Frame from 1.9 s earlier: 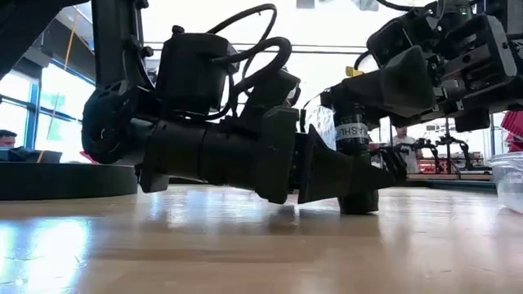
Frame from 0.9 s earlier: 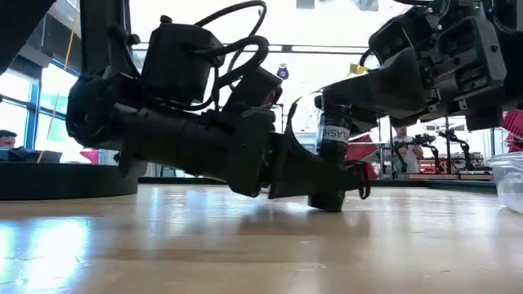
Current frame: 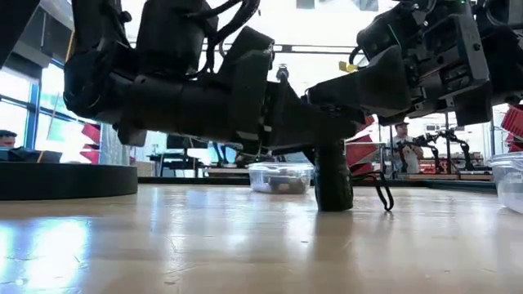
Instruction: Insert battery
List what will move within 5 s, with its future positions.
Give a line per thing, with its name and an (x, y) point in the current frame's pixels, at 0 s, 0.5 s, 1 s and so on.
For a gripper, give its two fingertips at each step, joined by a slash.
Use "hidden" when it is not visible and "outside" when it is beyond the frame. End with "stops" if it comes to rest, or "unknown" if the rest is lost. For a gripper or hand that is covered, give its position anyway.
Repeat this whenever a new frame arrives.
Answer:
black flashlight body: (332, 162) (331, 161) (331, 161) (329, 161) (323, 140) (321, 91) (263, 71) (224, 89) (191, 144) (202, 156) (215, 157)
black tail cap with wrist strap: (324, 97) (322, 98) (308, 132) (284, 188) (279, 195) (279, 195) (279, 195) (279, 195) (279, 195) (279, 195) (266, 195)
clear plastic container: (518, 182) (518, 182) (518, 182) (518, 182) (518, 182) (518, 182) (455, 181) (376, 179) (357, 179) (353, 179) hidden
left gripper: (355, 129)/(328, 138) (360, 140)/(346, 142) (360, 140)/(346, 142) (358, 142)/(345, 143) (352, 124)/(339, 126) (348, 73)/(335, 78) (295, 61)/(275, 64) (259, 81)/(236, 84) (227, 134)/(206, 135) (236, 144)/(217, 145) (247, 146)/(229, 147)
right gripper: (309, 93)/(302, 100) (307, 96)/(301, 103) (309, 103)/(306, 111) (346, 112)/(351, 109) (397, 106)/(405, 88) outside (431, 169)/(439, 168) (352, 150)/(358, 151) (348, 104)/(355, 105) (328, 172)/(333, 170) (284, 199)/(288, 195)

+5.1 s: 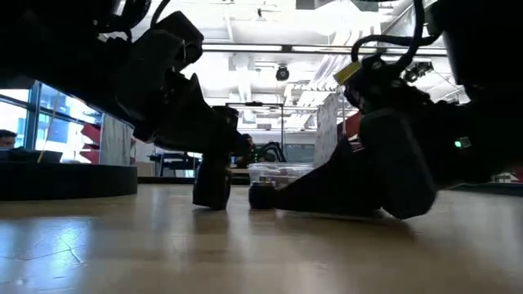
black flashlight body: (217, 158) (212, 157) (175, 131) (178, 132) (177, 132) (174, 129) (180, 131) (193, 136) (190, 140) stops
black tail cap with wrist strap: (262, 195) (262, 195) (262, 195) (268, 196) (271, 196) (271, 191) (278, 192) (292, 199) (294, 201) (283, 201) (269, 201)
left gripper: (249, 146)/(231, 147) (246, 146)/(227, 147) (208, 122)/(189, 124) (210, 124)/(191, 126) (209, 124)/(191, 127) (207, 120)/(188, 123) (213, 122)/(194, 125) (225, 129)/(206, 130) (223, 133)/(203, 135) stops
right gripper: (274, 201)/(278, 197) (274, 170)/(279, 169) (259, 154)/(263, 154) (261, 194)/(263, 188) (267, 203)/(266, 194) (266, 197)/(267, 188) (263, 182)/(263, 176) (259, 163)/(257, 159) (269, 155)/(266, 155) (274, 167)/(271, 165) (276, 183)/(274, 179)

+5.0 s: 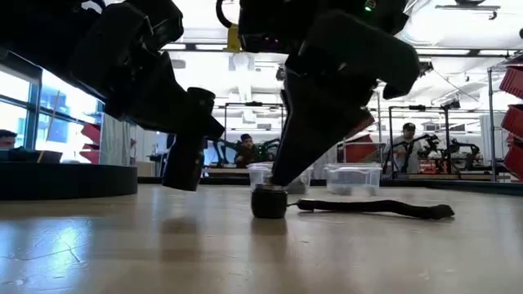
black flashlight body: (190, 140) (188, 141) (186, 142) (186, 143) (183, 148) (180, 153) (178, 157) stops
black tail cap with wrist strap: (269, 201) (269, 194) (273, 194) (275, 194) (285, 194) (295, 195) (304, 195) (306, 195) (307, 194) (312, 195) (316, 197)
left gripper: (222, 132)/(203, 134) (220, 134)/(201, 136) (220, 135)/(200, 136) (219, 136)/(200, 137) (217, 140)/(197, 141) (214, 144)/(194, 145) (211, 147)/(192, 148) stops
right gripper: (276, 183)/(274, 179) (319, 207)/(309, 193) (296, 170)/(279, 168) (285, 180)/(259, 173) (290, 181)/(264, 176) (296, 182)/(268, 178) (304, 183)/(275, 180) (316, 184)/(286, 179) (317, 191)/(285, 195) (314, 188)/(285, 191) (311, 178)/(291, 172)

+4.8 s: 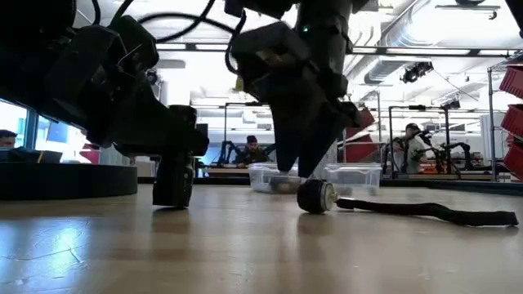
black flashlight body: (176, 156) (176, 156) (176, 156) (176, 156) (176, 156) (176, 156) (176, 156) (176, 156) (178, 156) (206, 157) (233, 158)
black tail cap with wrist strap: (316, 197) (316, 197) (317, 197) (318, 197) (321, 196) (324, 196) (326, 196) (329, 195) (305, 123) (286, 99) (268, 76)
left gripper: (208, 146)/(190, 147) (208, 146)/(190, 147) (208, 146)/(190, 147) (208, 146)/(190, 147) (208, 146)/(190, 147) (208, 146)/(190, 147) (208, 146)/(190, 147) (208, 146)/(190, 147) (209, 145)/(191, 146) (237, 144)/(219, 146) (264, 143)/(248, 145)
right gripper: (304, 176)/(284, 170) (322, 181)/(302, 176) (325, 194)/(303, 201) (326, 195)/(293, 204) (327, 196)/(297, 204) (332, 197)/(300, 206) (334, 198)/(301, 207) (333, 194)/(306, 207) (312, 118)/(288, 127) (285, 92)/(274, 103) (258, 65)/(259, 80)

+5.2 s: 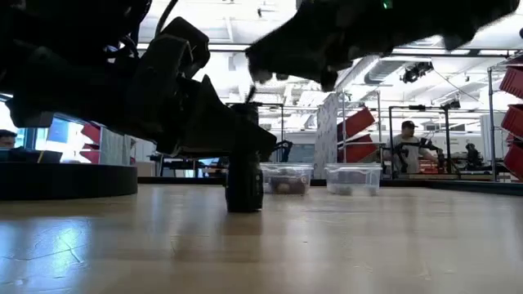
black flashlight body: (244, 158) (257, 158) (262, 151) (262, 156) (262, 157) (259, 157) (256, 157) (251, 158) (245, 158) (241, 157) (240, 157)
black tail cap with wrist strap: (261, 66) (256, 69) (258, 78) (261, 84) (262, 88) (257, 90) (253, 92) (249, 94) (245, 95) (246, 94) (249, 93)
left gripper: (275, 142)/(259, 145) (289, 144)/(271, 145) (295, 136)/(277, 138) (297, 140)/(278, 142) (296, 142)/(278, 144) (292, 142)/(275, 144) (288, 143)/(271, 144) (283, 144)/(266, 145) (276, 146)/(259, 147) (273, 144)/(256, 146) (274, 142)/(253, 145)
right gripper: (248, 54)/(253, 70) (247, 54)/(243, 67) (252, 64)/(243, 75) (259, 70)/(244, 81) (259, 73)/(244, 85) (252, 75)/(240, 87) (245, 78)/(236, 88) (239, 81)/(234, 91) (235, 84)/(233, 96) (242, 82)/(235, 93) (248, 79)/(237, 90)

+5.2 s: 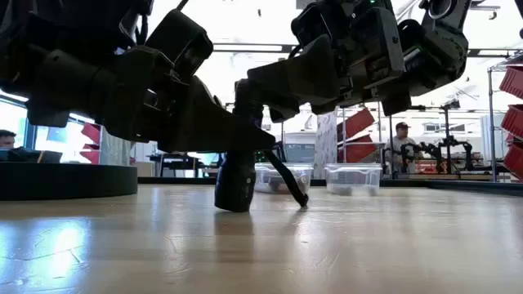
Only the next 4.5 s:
black flashlight body: (240, 157) (234, 157) (229, 157) (224, 158) (219, 159) (213, 160) (209, 160) (211, 161) (209, 161) (215, 160)
black tail cap with wrist strap: (249, 93) (244, 96) (236, 97) (228, 99) (221, 101) (215, 104) (209, 106) (206, 104) (209, 107) (195, 134)
left gripper: (275, 142)/(252, 145) (276, 112)/(239, 123) (263, 125)/(235, 132) (249, 138)/(230, 142) (240, 146)/(226, 147) (235, 150)/(222, 151) (232, 154)/(219, 154) (235, 154)/(222, 154) (234, 154)/(220, 154) (241, 154)/(227, 154)
right gripper: (248, 78)/(237, 90) (239, 85)/(235, 96) (230, 86)/(227, 98) (222, 88)/(220, 100) (215, 90)/(213, 102) (209, 94)/(206, 105) (202, 96)/(200, 107) (195, 96)/(195, 108) (205, 107)/(205, 115) (226, 131)/(230, 131)

